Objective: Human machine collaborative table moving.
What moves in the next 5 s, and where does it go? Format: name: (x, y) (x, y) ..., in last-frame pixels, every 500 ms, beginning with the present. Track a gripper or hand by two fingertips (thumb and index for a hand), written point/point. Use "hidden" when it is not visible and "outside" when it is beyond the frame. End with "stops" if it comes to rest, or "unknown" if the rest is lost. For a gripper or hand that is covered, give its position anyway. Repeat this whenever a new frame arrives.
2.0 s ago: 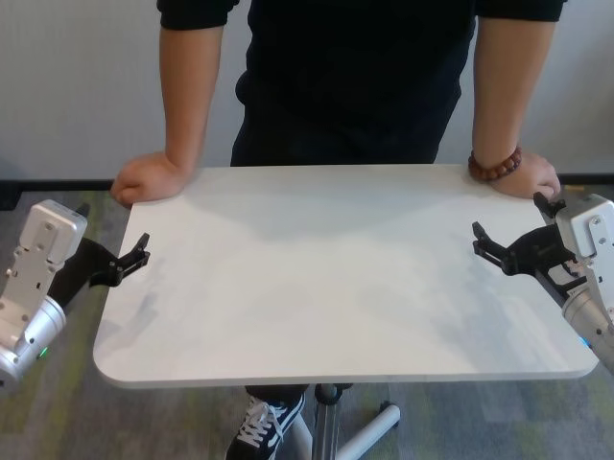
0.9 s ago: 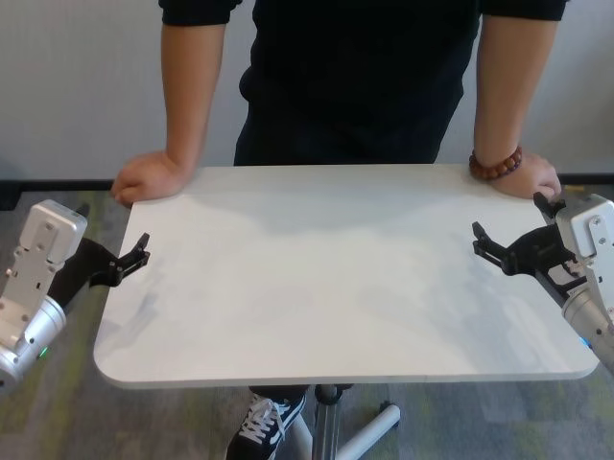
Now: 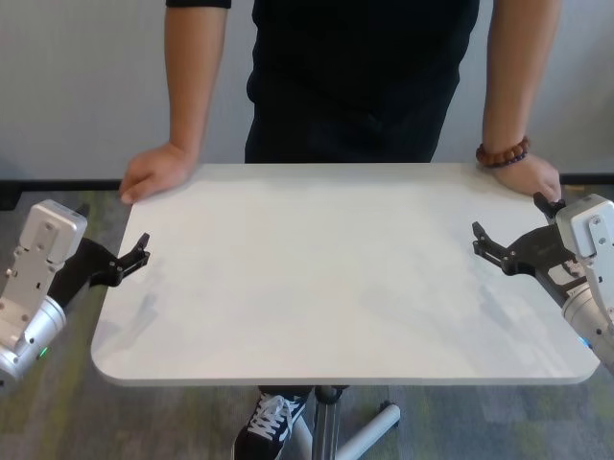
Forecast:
left gripper: (86, 204)/(147, 235) (86, 204)/(147, 235) (86, 204)/(147, 235) (86, 204)/(147, 235) (85, 203)/(146, 234) (79, 199)/(141, 231) (63, 240)/(127, 280) (59, 301)/(120, 348) (64, 345)/(121, 395) (90, 366)/(136, 420) (126, 364)/(157, 415)
right gripper: (536, 194)/(475, 223) (536, 194)/(475, 223) (536, 194)/(475, 223) (536, 194)/(475, 223) (536, 193)/(474, 224) (533, 192)/(470, 225) (537, 233)/(476, 275) (552, 291)/(495, 339) (552, 332)/(499, 386) (550, 340)/(505, 397) (542, 339)/(504, 395)
hand on the left: (126, 199)/(126, 202) (141, 199)/(129, 204) (164, 190)/(135, 195) (169, 186)/(135, 192) (174, 183)/(134, 192) (178, 183)/(129, 206) stops
hand on the right: (554, 198)/(558, 198) (545, 199)/(552, 200) (522, 192)/(544, 196) (481, 184)/(543, 195) (449, 177)/(542, 194) (448, 177)/(542, 195) (451, 180)/(547, 205) stops

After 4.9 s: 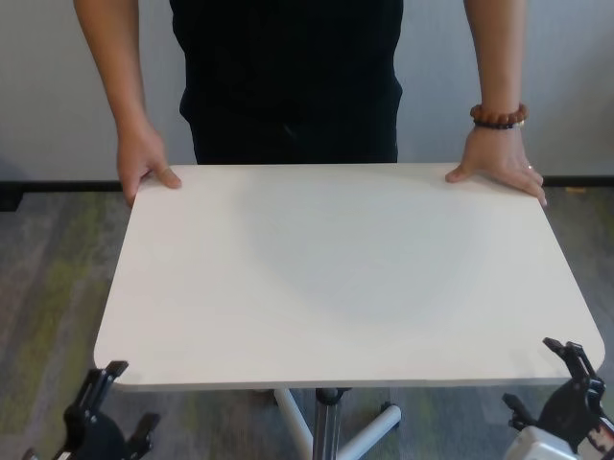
left gripper: (121, 364)/(153, 416) (145, 362)/(169, 412) (149, 353)/(173, 400) (157, 353)/(176, 397) (160, 354)/(178, 397) (158, 354)/(177, 396) (158, 354)/(177, 397) (160, 351)/(176, 396) (153, 351)/(165, 396) (145, 347)/(155, 393) (138, 340)/(148, 389)
right gripper: (546, 339)/(507, 396) (529, 338)/(496, 394) (523, 321)/(497, 386) stops
hand on the left: (178, 185)/(131, 207) (178, 186)/(131, 208) (178, 186)/(131, 209) (176, 187)/(130, 210) (174, 190)/(128, 212) (178, 187)/(129, 209) (164, 210)/(123, 219) (151, 218)/(123, 218) (141, 226)/(120, 226) (136, 231)/(119, 229) (136, 231)/(120, 228)
hand on the right: (449, 178)/(545, 204) (449, 178)/(545, 204) (450, 178)/(546, 205) (448, 178)/(545, 204) (444, 176)/(540, 200) (449, 179)/(543, 204) (540, 206)/(555, 208) (549, 216)/(556, 212) (548, 219)/(556, 215) (543, 225)/(555, 223) (536, 229)/(554, 230)

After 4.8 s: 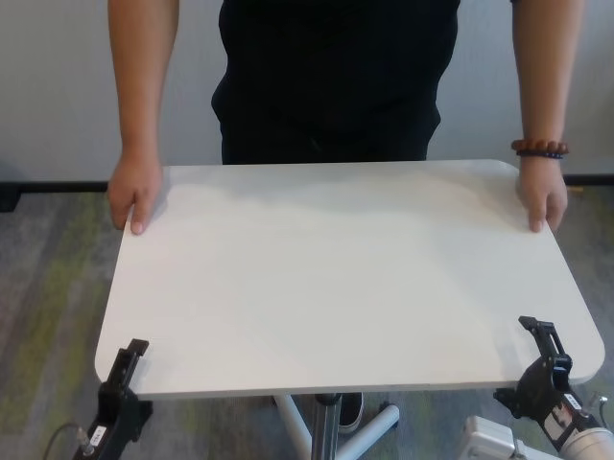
left gripper: (141, 341)/(151, 390) (135, 339)/(145, 388) (130, 338)/(142, 387) (132, 338)/(144, 388) (133, 338)/(145, 388) (133, 338)/(145, 388) (133, 338)/(145, 388) (133, 338)/(145, 388) (135, 340)/(145, 386) (137, 347)/(144, 377) (138, 351)/(143, 371)
right gripper: (526, 318)/(496, 382) (525, 317)/(497, 380) (522, 318)/(497, 379) (517, 320)/(494, 379) (520, 315)/(495, 377) (519, 312)/(492, 377) (519, 313)/(493, 377) (519, 314)/(493, 378) (519, 315)/(494, 377) (515, 321)/(497, 368) (512, 328)/(500, 358)
hand on the left: (136, 231)/(120, 228) (137, 232)/(119, 229) (137, 232)/(119, 229) (137, 233)/(119, 230) (136, 235)/(118, 232) (132, 243)/(117, 240) stops

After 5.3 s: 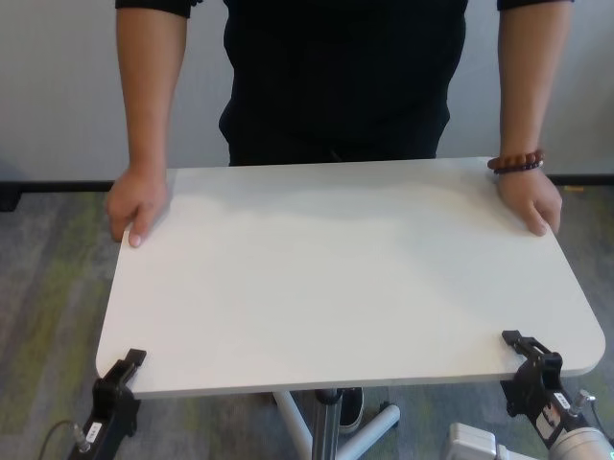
white rolling table: (344, 286) (344, 286) (344, 286) (344, 286) (344, 286) (348, 285) (350, 277) (352, 264) (355, 247) (354, 233) (357, 226)
left gripper: (138, 352)/(143, 370) (138, 352)/(143, 370) (138, 352)/(143, 370) (138, 352)/(143, 370) (138, 352)/(143, 370) (144, 351)/(149, 369) (147, 338)/(152, 356) (145, 312)/(149, 331) (159, 283)/(163, 301) (171, 264)/(175, 282) (180, 253)/(183, 270)
right gripper: (509, 333)/(502, 353) (509, 333)/(502, 353) (509, 333)/(502, 353) (509, 333)/(502, 353) (510, 332)/(502, 352) (514, 332)/(506, 352) (513, 323)/(505, 343) (511, 310)/(502, 330) (512, 286)/(504, 306) (506, 267)/(497, 287) (490, 254)/(483, 273)
hand on the left: (134, 244)/(118, 241) (134, 244)/(118, 240) (134, 244)/(118, 240) (134, 243)/(118, 240) (134, 242)/(118, 239) (138, 243)/(121, 239) (139, 235)/(123, 231) (139, 210)/(125, 205) (146, 183)/(131, 180) (148, 165)/(132, 161) (154, 157)/(139, 155)
hand on the right: (541, 233)/(556, 232) (542, 233)/(556, 231) (542, 233)/(556, 231) (552, 232)/(561, 234) (551, 230)/(560, 231) (561, 233)/(567, 231) (568, 227)/(573, 225) (573, 216)/(578, 213) (578, 196)/(584, 192) (577, 178)/(582, 173) (573, 168)/(579, 162)

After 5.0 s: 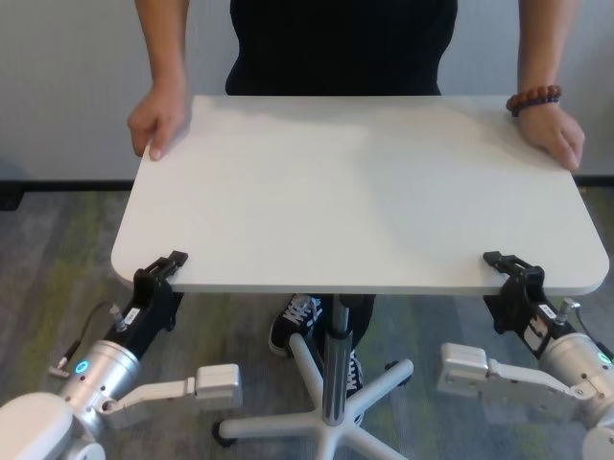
left gripper: (180, 253)/(183, 270) (187, 240)/(190, 257) (193, 235)/(195, 252) (198, 231)/(200, 248) (201, 229)/(203, 246) (199, 232)/(201, 249) (198, 235)/(200, 251) (199, 240)/(201, 256) (202, 242)/(204, 259) stops
right gripper: (490, 254)/(483, 273) (481, 241)/(474, 261) (478, 238)/(471, 257) (475, 234)/(469, 253) (471, 233)/(464, 251) (464, 236)/(458, 254) (457, 239)/(451, 257) (457, 241)/(451, 260) (460, 242)/(455, 261) (460, 243)/(454, 262) (460, 241)/(452, 265)
hand on the left: (154, 157)/(139, 155) (159, 147)/(144, 145) (164, 144)/(148, 142) (169, 141)/(153, 140) (171, 142)/(155, 140) (171, 146)/(154, 144) (170, 149)/(153, 148) (171, 155)/(154, 153) (175, 158)/(158, 156) stops
hand on the right: (573, 168)/(579, 162) (569, 160)/(575, 155) (563, 157)/(569, 155) (558, 155)/(564, 154) (552, 155)/(559, 155) (547, 158)/(555, 159) (542, 162)/(550, 164) (541, 166)/(548, 168) stops

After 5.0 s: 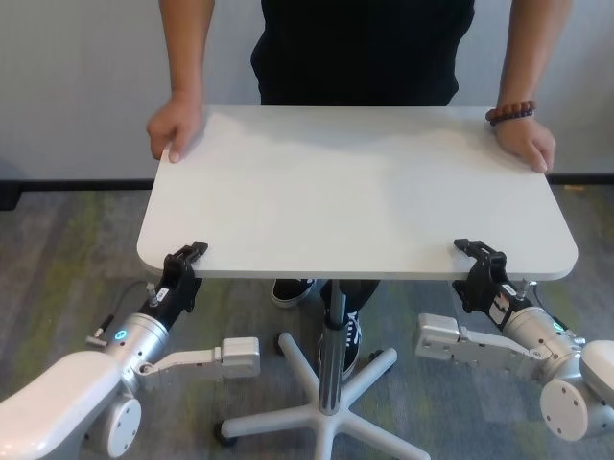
left gripper: (201, 243)/(203, 261) (201, 235)/(206, 268) (200, 232)/(207, 270) (195, 233)/(206, 276) (182, 246)/(199, 294) (178, 229)/(208, 281) (170, 222)/(209, 276) (161, 233)/(205, 290) (157, 248)/(211, 307) (152, 249)/(207, 310) (146, 251)/(203, 312)
right gripper: (460, 241)/(452, 265) (463, 232)/(446, 273) (463, 229)/(444, 276) (463, 231)/(441, 281) (459, 239)/(434, 292) (465, 218)/(424, 273) (461, 207)/(413, 265) (458, 219)/(407, 280) (463, 223)/(403, 287) (462, 224)/(401, 289) (460, 224)/(399, 291)
hand on the left: (174, 160)/(157, 158) (173, 157)/(157, 155) (170, 157)/(153, 155) (167, 158)/(151, 156) (167, 160)/(151, 157) (168, 159)/(151, 157) (167, 158)/(151, 157) (171, 150)/(152, 150) (185, 120)/(162, 122) (213, 80)/(193, 76) (240, 39)/(223, 30)
hand on the right: (542, 171)/(550, 172) (541, 169)/(549, 169) (537, 169)/(545, 169) (533, 169)/(542, 170) (533, 171)/(542, 171) (533, 171)/(541, 172) (527, 171)/(540, 176) (499, 157)/(534, 171) (441, 121)/(507, 148) (435, 119)/(502, 149) (429, 116)/(497, 151)

